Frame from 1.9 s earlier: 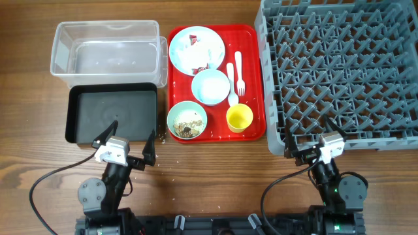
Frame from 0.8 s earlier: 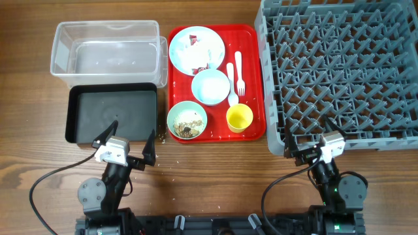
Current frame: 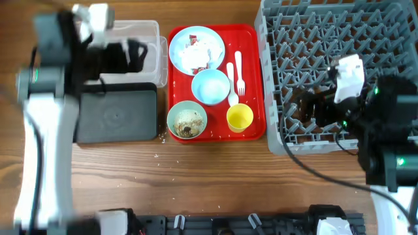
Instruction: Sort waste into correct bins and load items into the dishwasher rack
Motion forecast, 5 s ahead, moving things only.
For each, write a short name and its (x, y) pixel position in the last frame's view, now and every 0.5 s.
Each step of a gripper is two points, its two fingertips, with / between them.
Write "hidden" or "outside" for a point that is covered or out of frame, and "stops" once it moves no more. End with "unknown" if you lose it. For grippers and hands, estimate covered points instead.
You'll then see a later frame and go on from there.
crumpled white napkin with red wrapper: (197, 54) (197, 54) (197, 54) (142, 51) (130, 53) (132, 56) (132, 56) hidden (132, 56) stops
yellow cup: (240, 117) (240, 117) (240, 117) (240, 117) (240, 117) (240, 117) (239, 114) (223, 67) (239, 69) (272, 77) (300, 120)
robot's left gripper: (112, 51)/(147, 51) (189, 47)/(217, 47) (198, 55)/(198, 55) (124, 21)/(125, 21) (121, 44)/(147, 37) (215, 83)/(236, 86) (226, 111)/(231, 112) (213, 74)/(213, 73) (226, 73)/(226, 73) (223, 80)/(227, 73) (196, 84)/(209, 81)
robot's right gripper: (289, 99)/(328, 85) (279, 100)/(311, 98) (281, 100)/(314, 98) (281, 100)/(314, 98) (281, 100)/(314, 98) (281, 99)/(314, 99) (281, 99)/(314, 99) (257, 84)/(275, 76) (228, 80)/(235, 71) (272, 80)/(285, 84) (291, 119)/(312, 127)

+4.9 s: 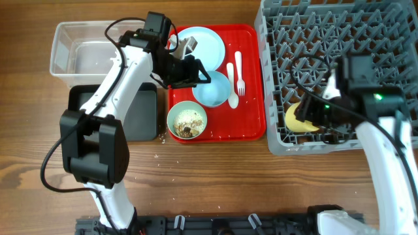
yellow cup: (302, 117) (292, 129) stops
pale green bowl: (187, 120) (187, 120) (187, 120) (187, 120) (187, 120) (187, 121) (168, 113) (132, 99) (123, 96) (129, 93) (166, 105)
rice and food scraps: (188, 125) (188, 125) (188, 125) (188, 125) (188, 125) (188, 125) (168, 117) (125, 110) (109, 120) (116, 118) (116, 117)
robot's left gripper: (198, 84)/(210, 81) (194, 83)/(208, 80) (161, 83)/(179, 80) (171, 91)/(188, 87) (201, 122)/(214, 124) (201, 130)/(208, 132) (202, 121)/(202, 121) (128, 91)/(128, 91) (121, 82)/(121, 82) (120, 79)/(119, 79) (187, 83)/(187, 83)
robot's right gripper: (295, 118)/(317, 126) (285, 108)/(313, 117) (227, 87)/(250, 90) (222, 93)/(243, 98) (285, 66)/(308, 75) (285, 68)/(308, 77) stops

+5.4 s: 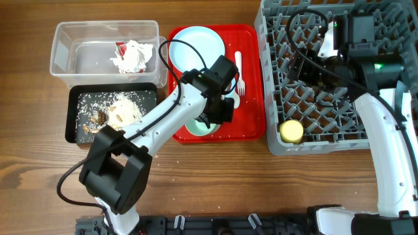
pale green bowl: (202, 117) (205, 119) (207, 120) (209, 114) (241, 80) (293, 28) (298, 8) (273, 12) (298, 5) (292, 16) (285, 27)
robot's left gripper: (222, 119)/(222, 119) (172, 89)/(186, 86) (152, 82)/(166, 77) (115, 82)/(144, 66) stops
robot's right gripper: (285, 72)/(308, 80) (249, 78)/(272, 81) (217, 118)/(232, 117) (228, 121)/(228, 121) (301, 57)/(301, 57) (329, 3)/(329, 3) (311, 11)/(312, 11) (272, 20)/(277, 19) (306, 5)/(306, 5) (289, 24)/(297, 22) (233, 45)/(262, 32)

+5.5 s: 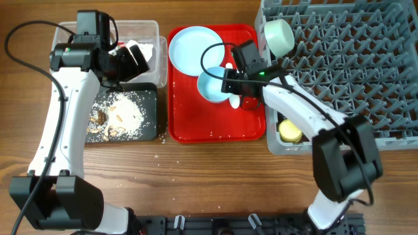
light blue bowl: (216, 84) (270, 65) (323, 46) (308, 61) (293, 71) (286, 80) stops
light blue plate: (197, 51) (197, 51) (197, 51) (197, 51) (197, 51) (197, 49) (201, 42) (205, 34) (249, 34) (302, 35) (321, 36)
robot's right gripper: (225, 83)/(242, 85) (234, 90)/(235, 90) (336, 54)/(337, 55) (312, 57)/(312, 57) (269, 60)/(286, 47) (205, 45)/(231, 48) (212, 67)/(221, 71) (234, 58)/(234, 58) (369, 14)/(369, 14) (332, 34)/(359, 30) (244, 41)/(275, 39)

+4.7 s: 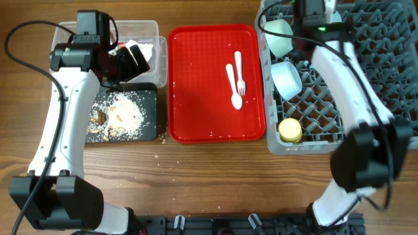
white plastic spoon: (234, 87) (234, 87) (234, 84) hidden hidden hidden (321, 100) stops
white plastic fork: (240, 74) (240, 74) hidden hidden (248, 73) hidden hidden hidden hidden (258, 63) (291, 83)
robot's right gripper: (318, 35)/(355, 34) (224, 86)/(247, 86) (233, 100)/(242, 101) (239, 101)/(240, 101) (322, 99)/(323, 100) (281, 73)/(304, 78) (234, 86)/(254, 87) (242, 84)/(253, 85) (245, 88)/(251, 88) (283, 82)/(291, 83) (306, 95)/(325, 108)

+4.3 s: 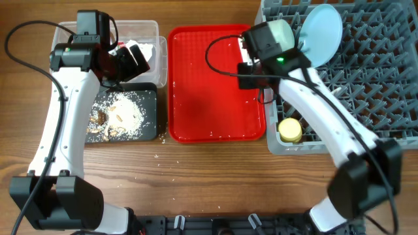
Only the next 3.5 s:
white plastic fork: (245, 55) (277, 75) (310, 95) stops
robot's left gripper: (115, 82)/(145, 66) (115, 82)/(145, 66) (115, 82)/(145, 66) (115, 82)/(145, 66) (115, 82)/(145, 66) (113, 83)/(143, 67) (114, 91)/(146, 88) (110, 126)/(140, 123)
robot's right gripper: (245, 79)/(252, 78) (320, 99)/(326, 103) (295, 93)/(332, 103) (305, 90)/(350, 86) (283, 130)/(318, 122) stops

